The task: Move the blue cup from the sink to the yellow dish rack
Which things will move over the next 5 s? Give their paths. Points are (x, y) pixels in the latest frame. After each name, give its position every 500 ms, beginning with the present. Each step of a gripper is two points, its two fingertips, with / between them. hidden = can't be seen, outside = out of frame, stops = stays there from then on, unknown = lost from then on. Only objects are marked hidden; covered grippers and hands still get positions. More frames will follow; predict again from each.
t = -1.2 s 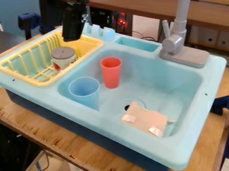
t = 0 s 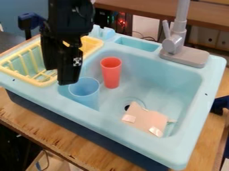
blue plastic cup: (86, 97) (86, 97) (86, 97) (86, 97) (86, 97) (86, 98) (90, 100) (91, 100) (83, 75) (58, 36) (38, 35)
black robot gripper: (68, 83)/(52, 69) (76, 84)/(59, 71) (83, 85)/(67, 72) (87, 86)/(70, 73) (91, 88)/(75, 74) (86, 87)/(75, 78) (83, 87)/(80, 85) (82, 87)/(79, 84) (72, 60)/(69, 58) (43, 21)/(40, 19) (24, 21)/(21, 19)

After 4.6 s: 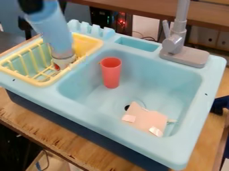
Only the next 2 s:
blue plastic cup: (51, 27) (35, 36) (27, 45) (28, 53) (29, 55)
black robot gripper: (35, 12)/(32, 10) (22, 23)/(19, 21) (16, 32)/(12, 31) (19, 39)/(15, 38) (19, 42)/(15, 40)

